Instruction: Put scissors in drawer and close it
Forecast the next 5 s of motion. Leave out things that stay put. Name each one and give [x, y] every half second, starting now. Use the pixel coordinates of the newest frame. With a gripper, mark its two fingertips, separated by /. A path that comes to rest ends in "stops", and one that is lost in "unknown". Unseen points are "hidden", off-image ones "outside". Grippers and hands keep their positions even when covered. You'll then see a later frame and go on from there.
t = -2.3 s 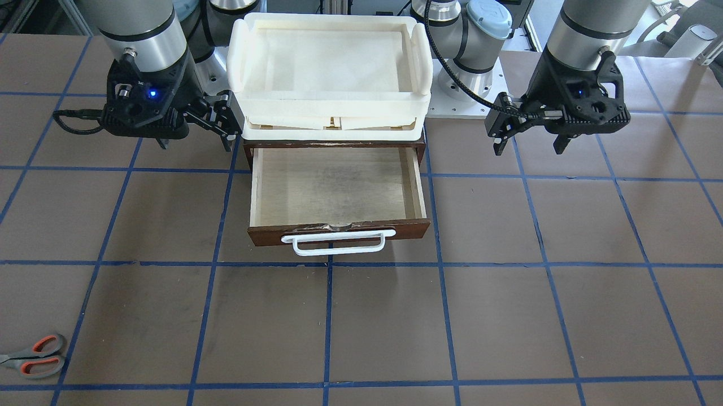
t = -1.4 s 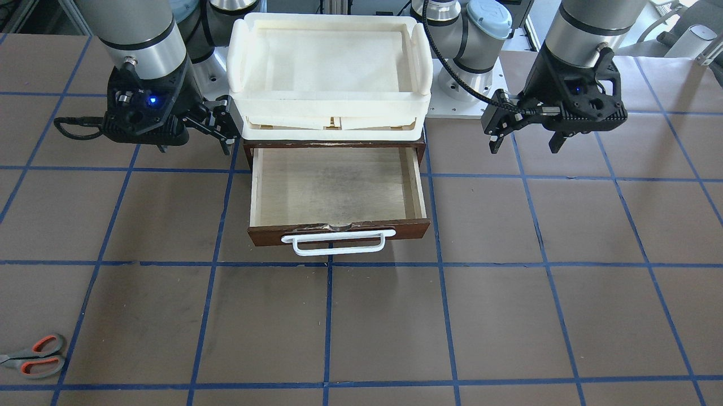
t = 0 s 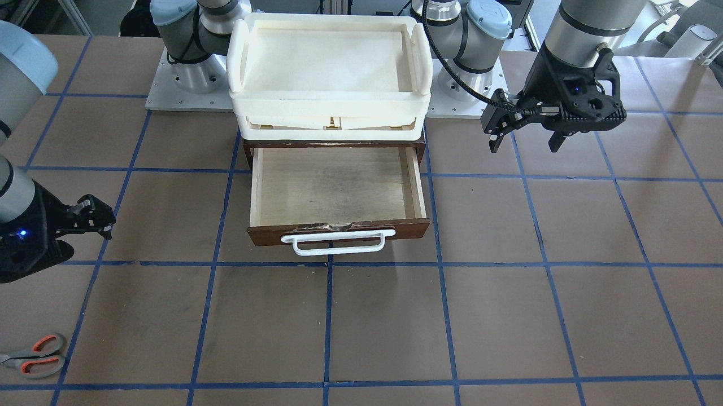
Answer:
orange and grey scissors: [16, 359] [16, 359] [16, 359] [16, 359] [16, 357] [16, 353] [16, 350] [10, 335] [5, 318] [13, 239] [108, 184]
robot's right gripper: [109, 236]/[53, 257] [71, 289]/[18, 324] [41, 325]/[1, 372] [15, 341]/outside [31, 331]/[6, 377] [32, 331]/[11, 372] [25, 341]/[15, 361] [20, 342]/[11, 359] [2, 316]/outside [6, 238]/outside [89, 179]/[83, 197]

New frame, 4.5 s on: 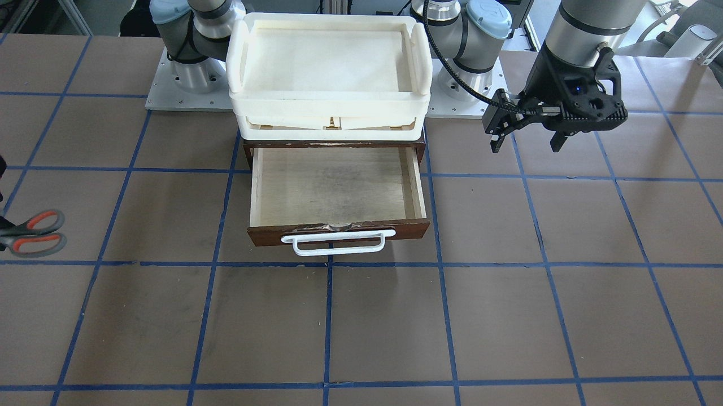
orange and grey scissors: [14, 233] [116, 180] [227, 171] [292, 175] [315, 185] [338, 196] [346, 201] [349, 205] stops
robot's left gripper: [551, 149]/[496, 150] [551, 149]/[497, 150] [551, 149]/[497, 150] [551, 149]/[496, 150] [551, 149]/[496, 150] [551, 149]/[496, 151] [551, 150]/[496, 151] [551, 149]/[496, 150] [554, 145]/[499, 146] [555, 159]/[501, 160] [543, 191]/[488, 192]
robot's right gripper: [10, 232]/[2, 250] [98, 177]/[93, 195] [224, 164]/[223, 180] [306, 169]/[308, 184] [330, 182]/[332, 196] [334, 193]/[336, 207] [345, 193]/[347, 206] [344, 187]/[349, 213] [329, 174]/[327, 213] [248, 163]/[216, 200] [184, 151]/[120, 176]

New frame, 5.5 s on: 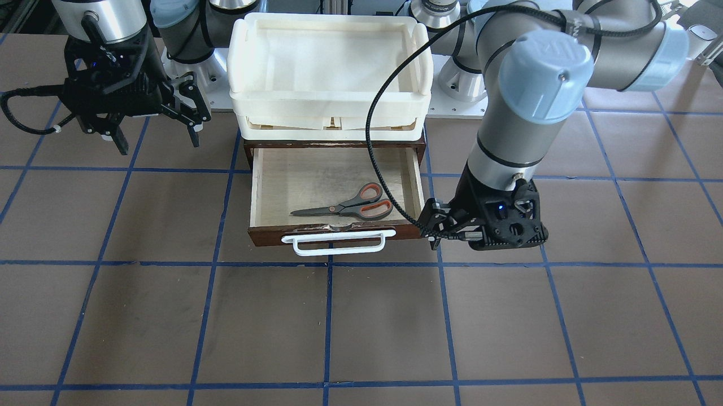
orange and grey scissors: [350, 206] [350, 206] [350, 206] [350, 206] [350, 203] [350, 200] [350, 189] [350, 178] [350, 168] [350, 164] hidden
wooden drawer with white handle: [338, 195] [338, 195] [338, 195] [338, 194] [337, 192] [337, 189] [339, 180] [338, 170] [337, 162] [336, 157] [335, 151]
robot's left gripper: [489, 240]/[436, 244] [445, 272]/[395, 277] [414, 275]/[367, 282] [399, 269]/[355, 277] [400, 255]/[357, 264] [399, 242]/[355, 251] [402, 227]/[359, 236] [405, 212]/[361, 221] [406, 201]/[363, 210] [403, 194]/[361, 202] [402, 185]/[360, 193]
robot's right gripper: [195, 144]/[130, 151] [210, 132]/[150, 131] [211, 119]/[152, 118] [202, 103]/[141, 102] [204, 107]/[143, 106] [193, 106]/[131, 103] [193, 107]/[131, 103] [194, 107]/[133, 104] [196, 108]/[134, 105] [208, 113]/[149, 110] [208, 117]/[150, 113]

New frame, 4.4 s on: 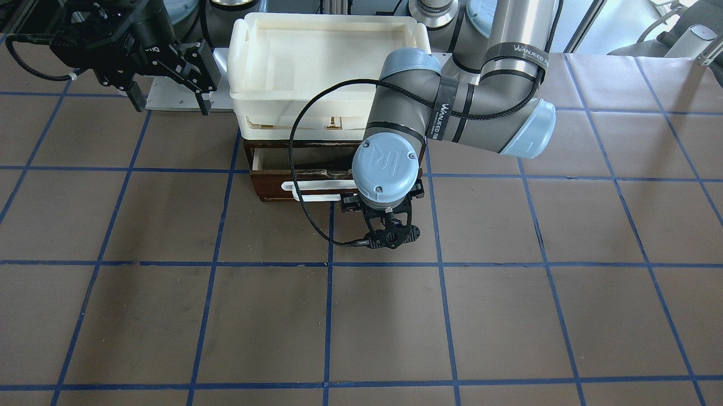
robot's left gripper: [404, 196]/[362, 205] [403, 186]/[361, 194] [401, 180]/[360, 188] [402, 176]/[361, 184] [402, 174]/[361, 182] [402, 174]/[361, 182] [409, 189]/[364, 198] [459, 216]/[407, 218] [542, 203]/[485, 204] [582, 194]/[524, 196] [586, 189]/[529, 190]
robot's right gripper: [206, 113]/[146, 109] [209, 115]/[151, 111] [192, 140]/[130, 133] [187, 149]/[124, 141] [197, 148]/[135, 142] [198, 147]/[137, 141] stops

